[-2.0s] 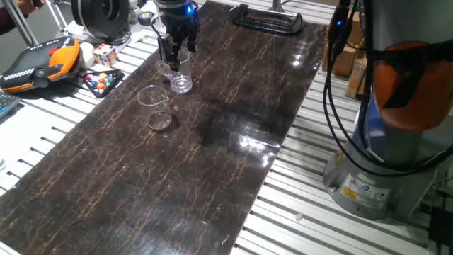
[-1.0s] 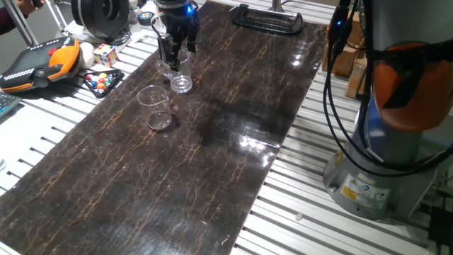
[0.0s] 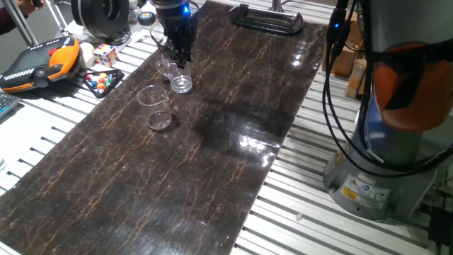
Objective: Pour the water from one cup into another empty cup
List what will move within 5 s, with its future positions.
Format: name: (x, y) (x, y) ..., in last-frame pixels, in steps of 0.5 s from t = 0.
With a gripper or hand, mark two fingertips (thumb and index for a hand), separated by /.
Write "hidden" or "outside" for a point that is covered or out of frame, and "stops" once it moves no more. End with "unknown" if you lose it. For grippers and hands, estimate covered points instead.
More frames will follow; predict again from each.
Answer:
gripper: (182, 67)/(188, 61) (184, 65)/(184, 65) (182, 66)/(182, 66) (180, 68)/(180, 68) (178, 64)/(178, 64) (173, 63)/(173, 63) (172, 66)/(172, 66) (172, 67)/(172, 67) (172, 66)/(172, 66) (172, 66)/(172, 66) (164, 66)/(164, 66)

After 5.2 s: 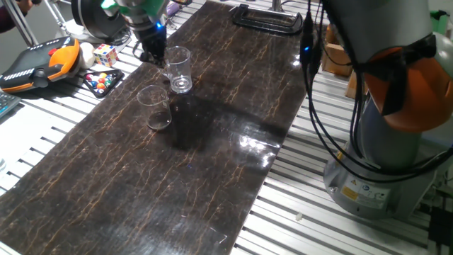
human hand: (32, 3)/(37, 0) (28, 4)/(33, 1) (28, 6)/(33, 2) (33, 6)/(39, 1) (33, 6)/(39, 1) (33, 7)/(39, 2) (33, 8)/(40, 4) (36, 6)/(43, 2) (38, 5)/(45, 1) (40, 5)/(48, 1) (42, 6)/(50, 1)
gripper: (161, 65)/(161, 65) (155, 68)/(155, 68) (154, 68)/(154, 68) (153, 68)/(153, 68) (151, 72)/(154, 65) (150, 73)/(153, 64) (150, 72)/(153, 65) (150, 72)/(153, 65) (150, 71)/(153, 63) (150, 68)/(153, 60) (153, 67)/(155, 59)

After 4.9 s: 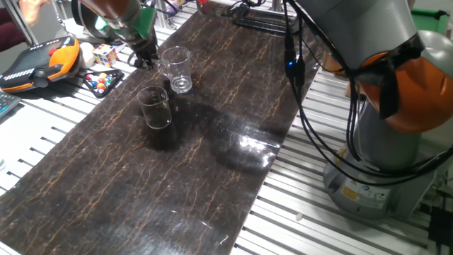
gripper: (152, 67)/(155, 59) (154, 66)/(156, 58) (155, 67)/(158, 58) (157, 67)/(159, 59) (160, 68)/(162, 60) stops

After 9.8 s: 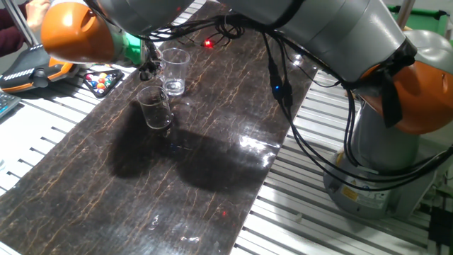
clear cup with handle: (174, 71) (173, 71) (173, 71) (173, 71) (172, 72) (171, 72) (171, 72) (169, 68) (165, 63) (161, 59) (157, 57)
gripper: (158, 66)/(158, 62) (158, 66)/(158, 62) (157, 66)/(157, 61) (157, 65)/(157, 61) (157, 65)/(157, 60) (157, 64)/(156, 60) (156, 63)/(156, 59) (155, 61)/(155, 56) (150, 54)/(150, 49) (145, 49)/(145, 44) (141, 47)/(141, 42)

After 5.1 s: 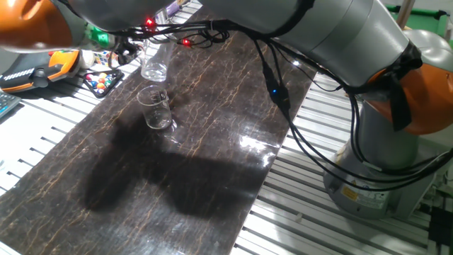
clear cup with handle: (156, 57) (154, 58) (152, 59) (152, 59) (151, 59) (151, 59) (151, 59) (144, 56) (138, 57) (131, 62) (127, 66)
gripper: (141, 47)/(141, 42) (138, 47)/(137, 42) (135, 48)/(135, 43) (135, 49)/(134, 44) (135, 49)/(134, 44) (135, 49)/(135, 45) (135, 49)/(134, 45) (130, 46)/(130, 42) (121, 46)/(121, 41) (115, 48)/(115, 43) (111, 53)/(111, 48)

